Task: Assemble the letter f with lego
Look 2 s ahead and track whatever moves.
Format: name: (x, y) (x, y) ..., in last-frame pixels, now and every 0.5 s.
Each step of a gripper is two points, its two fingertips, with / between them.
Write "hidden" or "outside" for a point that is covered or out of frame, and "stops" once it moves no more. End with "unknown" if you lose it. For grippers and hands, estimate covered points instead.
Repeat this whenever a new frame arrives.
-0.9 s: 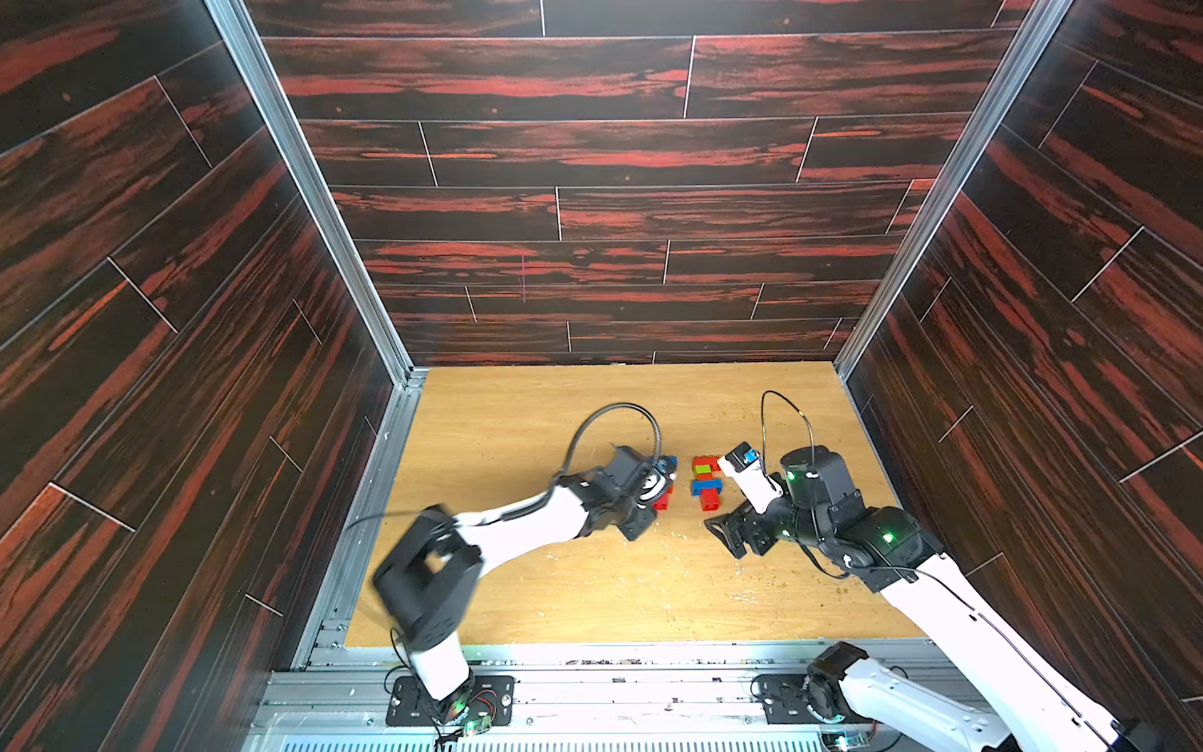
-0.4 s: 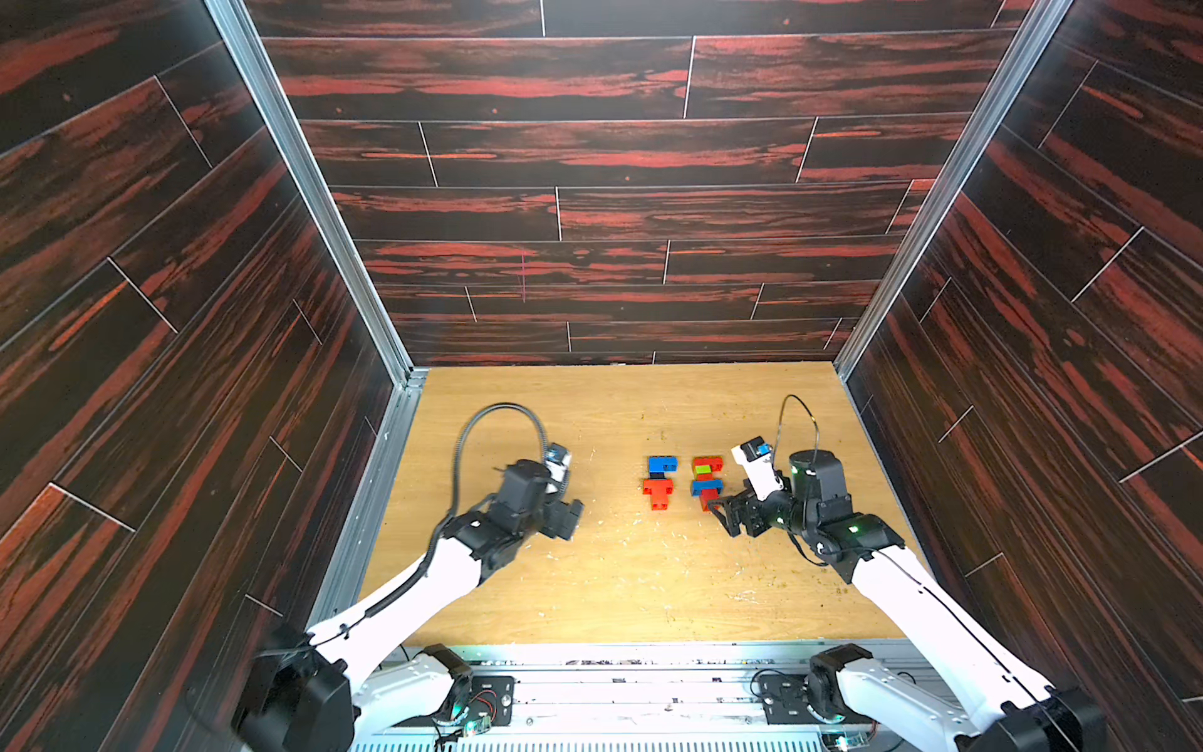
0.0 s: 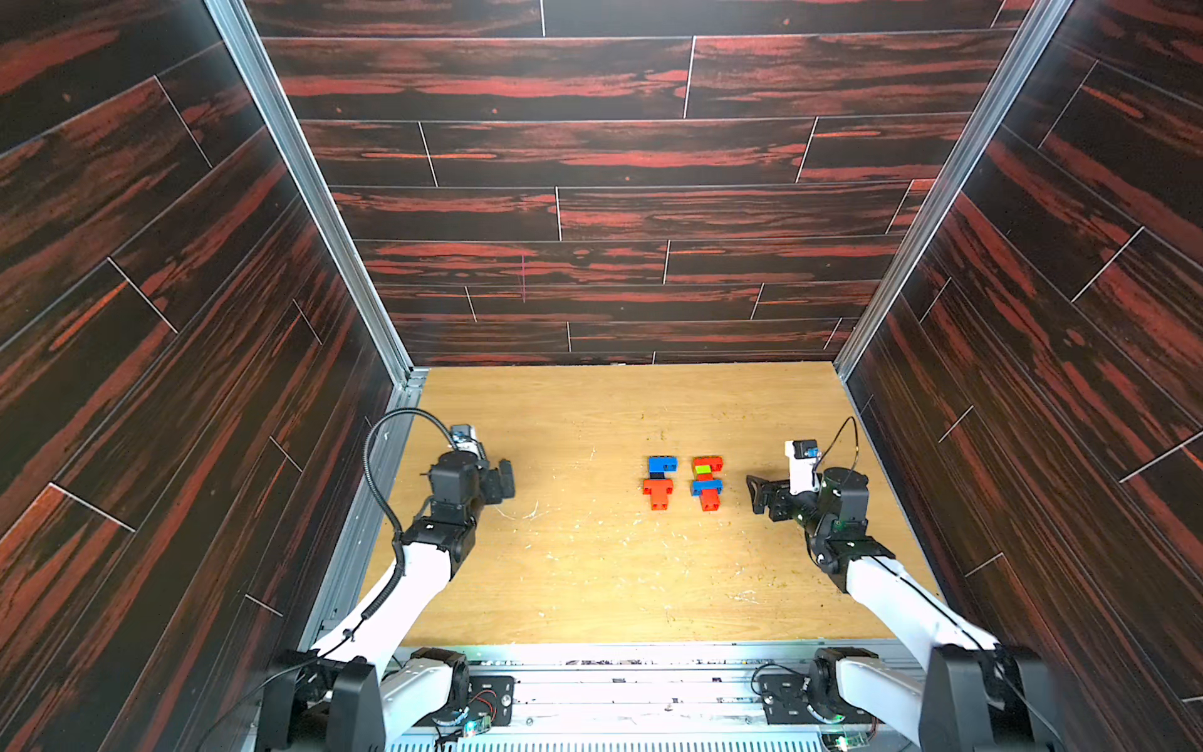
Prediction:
robot's left gripper: (456, 466)/(505, 462) (418, 482)/(464, 467) (430, 481)/(475, 468) stops

